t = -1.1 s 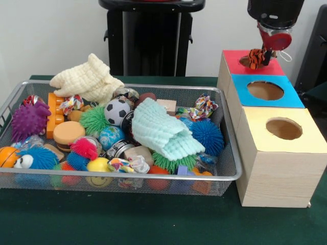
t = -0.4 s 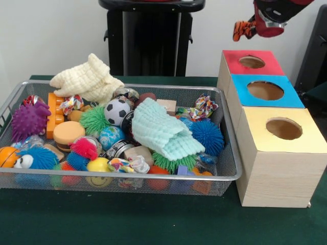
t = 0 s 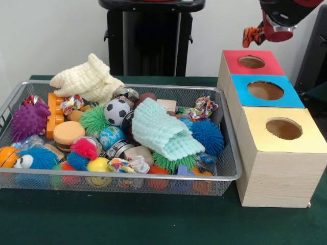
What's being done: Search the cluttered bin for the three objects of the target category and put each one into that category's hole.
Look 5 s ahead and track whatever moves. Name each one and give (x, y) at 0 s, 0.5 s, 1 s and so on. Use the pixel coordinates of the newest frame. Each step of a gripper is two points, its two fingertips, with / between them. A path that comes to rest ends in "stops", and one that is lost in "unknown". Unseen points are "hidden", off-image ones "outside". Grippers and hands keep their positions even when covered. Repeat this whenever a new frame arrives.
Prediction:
orange striped plush tiger: (256, 35) (264, 47) (264, 43) (241, 45) (231, 47) (228, 47) (234, 44) (247, 42) (265, 43) (267, 43) (263, 46)
gripper: (258, 37)/(258, 40) (266, 49)/(267, 52) (268, 46)/(269, 49) (244, 47)/(244, 50) (236, 51)/(235, 55) (231, 48)/(231, 51) (237, 46)/(237, 49) (254, 43)/(254, 46) (269, 43)/(269, 46) (272, 43)/(273, 46) (266, 47)/(266, 50)

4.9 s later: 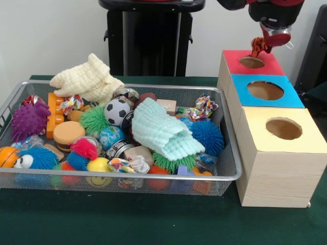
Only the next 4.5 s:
orange striped plush tiger: (264, 45) (259, 48) (259, 48) (260, 49) (261, 50) (260, 50) (260, 51) stops
gripper: (266, 47)/(267, 50) (262, 49)/(263, 52) (262, 49)/(263, 52) (264, 52)/(265, 55) (265, 53)/(266, 56) (264, 54)/(266, 56) stops

